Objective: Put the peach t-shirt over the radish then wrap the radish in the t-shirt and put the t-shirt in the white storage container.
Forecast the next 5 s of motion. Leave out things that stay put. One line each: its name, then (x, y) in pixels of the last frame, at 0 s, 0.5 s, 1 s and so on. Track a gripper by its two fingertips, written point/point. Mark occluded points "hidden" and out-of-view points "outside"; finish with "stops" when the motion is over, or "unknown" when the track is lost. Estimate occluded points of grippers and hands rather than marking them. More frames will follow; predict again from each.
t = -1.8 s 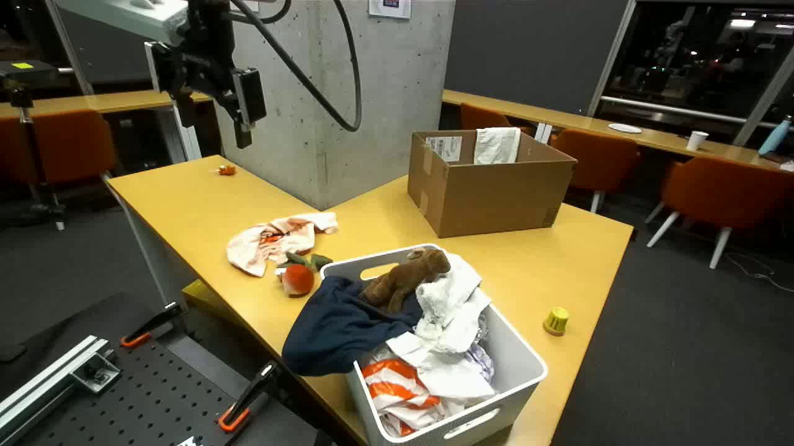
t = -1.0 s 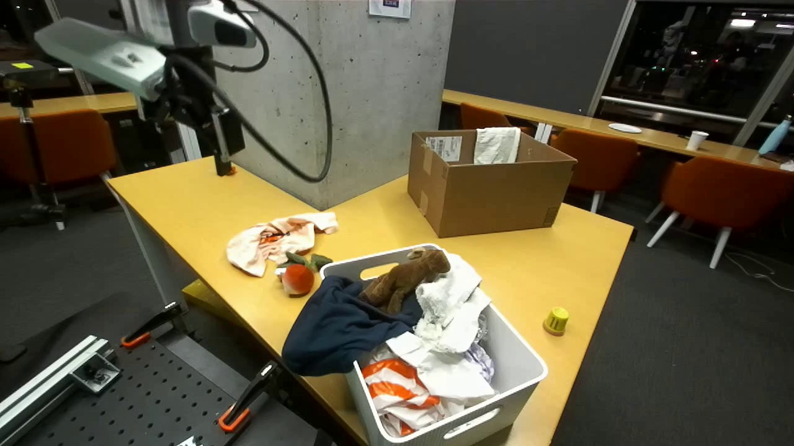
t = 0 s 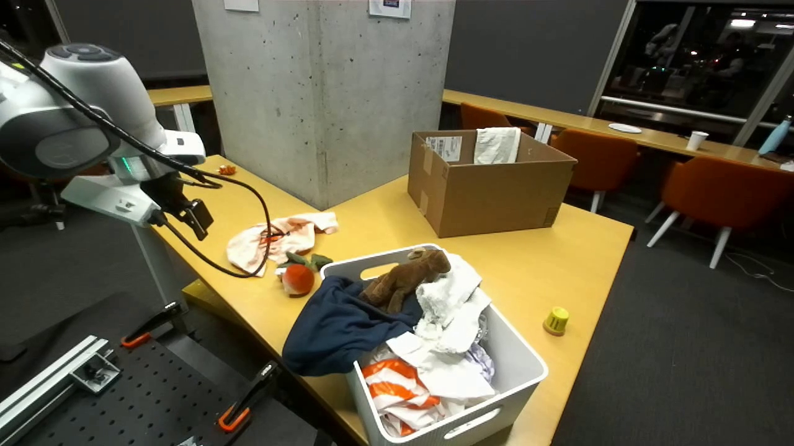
peach t-shirt: (278, 240) (278, 240) (278, 240) (278, 240) (278, 239) (281, 235) (289, 230) (297, 224) (296, 235) (288, 250) (276, 276)
red plush radish with green leaves: (299, 274) (299, 274) (299, 274) (299, 274) (299, 274) (299, 274) (299, 274) (299, 274) (298, 276) (296, 281) (292, 289)
gripper: (202, 236)/(164, 223) (234, 241)/(201, 233) (260, 243)/(229, 237) (258, 239)/(228, 234) (254, 244)/(238, 241) (249, 231)/(247, 231) (259, 197)/(257, 197) (286, 185)/(284, 185) (291, 198)/(289, 198) (271, 220)/(269, 219) (256, 256)/(245, 251)

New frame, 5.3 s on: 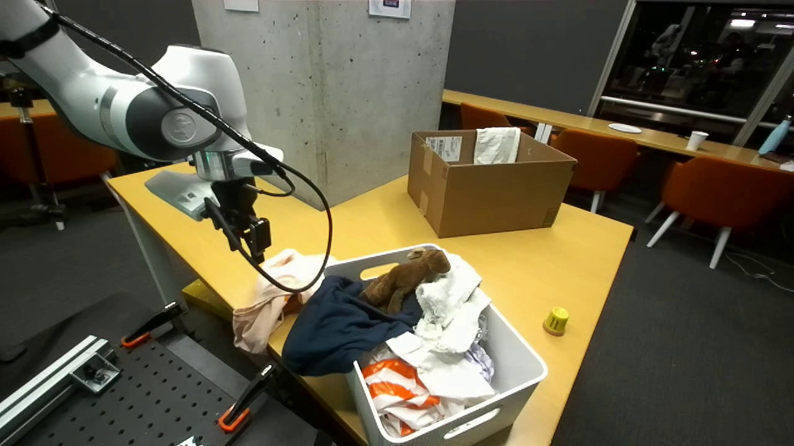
peach t-shirt: (278, 295) (276, 303) (275, 306) (274, 306) (273, 306) (272, 307) (268, 299) (257, 279) (260, 265) stops
red plush radish with green leaves: (292, 292) (292, 294) (292, 294) (292, 294) (290, 292) (289, 290) (285, 280) (278, 259) (283, 245) (289, 245) (290, 245)
gripper: (258, 262)/(238, 250) (251, 276)/(226, 255) (267, 290)/(243, 269) (277, 294)/(254, 273) (285, 300)/(261, 282) (287, 303)/(267, 289) (276, 287)/(268, 283) (263, 261)/(257, 258) (272, 241)/(266, 239) (281, 243)/(264, 235) (290, 244)/(266, 233)

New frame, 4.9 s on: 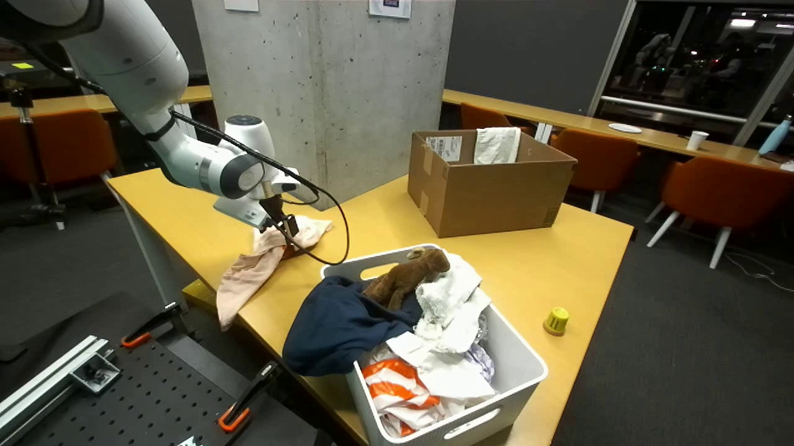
red plush radish with green leaves: (290, 245) (290, 247) (290, 247) (290, 247) (290, 247) (290, 248) (289, 256) (288, 263) stops
gripper: (289, 243)/(264, 232) (296, 247)/(272, 236) (294, 236)/(272, 221) (286, 238)/(271, 227) (285, 232)/(283, 230) (286, 227)/(286, 227) (299, 219)/(299, 219) (308, 238)/(302, 234) (294, 230)/(274, 218) (272, 244)/(246, 230) (275, 245)/(250, 233)

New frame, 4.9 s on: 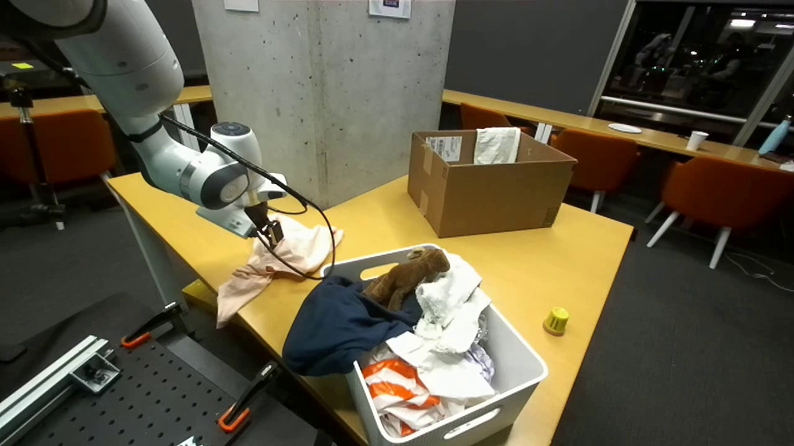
peach t-shirt: (277, 263) (277, 263) (277, 264) (278, 262) (281, 255) (314, 234) (342, 237) (314, 245) (278, 213) (245, 207) (239, 229)
gripper: (273, 246)/(247, 234) (284, 239)/(260, 229) (289, 243)/(266, 234) (286, 246)/(275, 241) (286, 234)/(281, 232) (322, 202)/(317, 200) (346, 204)/(341, 203) (312, 215)/(307, 213) (280, 178)/(275, 175) (245, 174)/(239, 169) (209, 206)/(204, 201)

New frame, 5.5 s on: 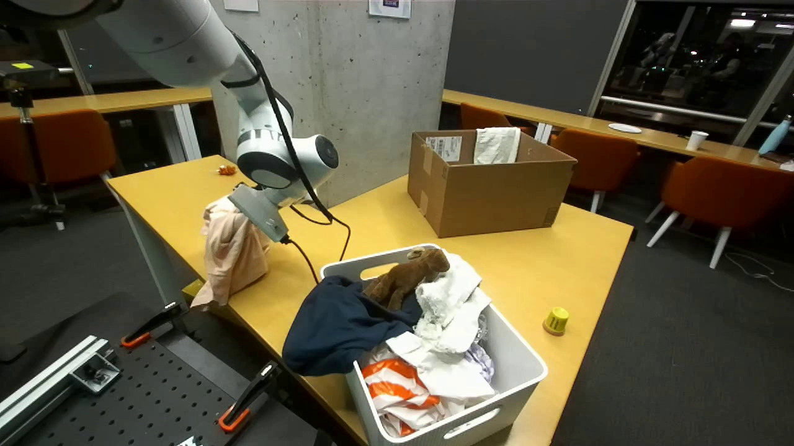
peach t-shirt: (232, 251) (245, 262) (257, 271) (259, 273) (261, 274) (263, 274) (264, 274) (264, 274) (264, 274) (266, 272) (275, 266)
gripper: (243, 223)/(238, 218) (266, 234)/(260, 230) (279, 251)/(273, 249) (296, 253)/(278, 246) (298, 240)/(271, 228) (267, 263)/(241, 249) (235, 288)/(211, 272) (233, 306)/(210, 289) (239, 303)/(215, 288) (239, 299)/(226, 291) (249, 283)/(247, 282)

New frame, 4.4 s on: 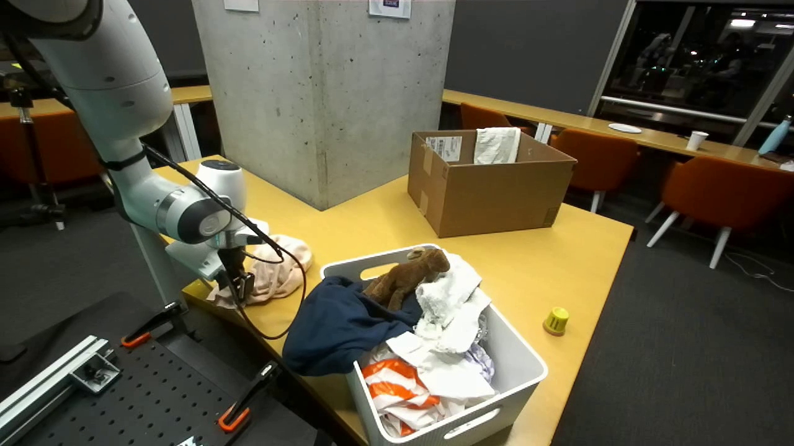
peach t-shirt: (264, 273) (274, 267) (288, 258) (299, 250) (301, 246) (301, 242) (301, 238) (303, 241) stops
gripper: (239, 301)/(224, 291) (245, 288)/(242, 286) (263, 265)/(261, 264) (278, 248)/(275, 247) (295, 222)/(293, 221) (296, 218)/(294, 217) (284, 213)/(283, 212) (285, 227)/(283, 226) (292, 229)/(283, 225) (308, 206)/(286, 197) (313, 230)/(288, 219)

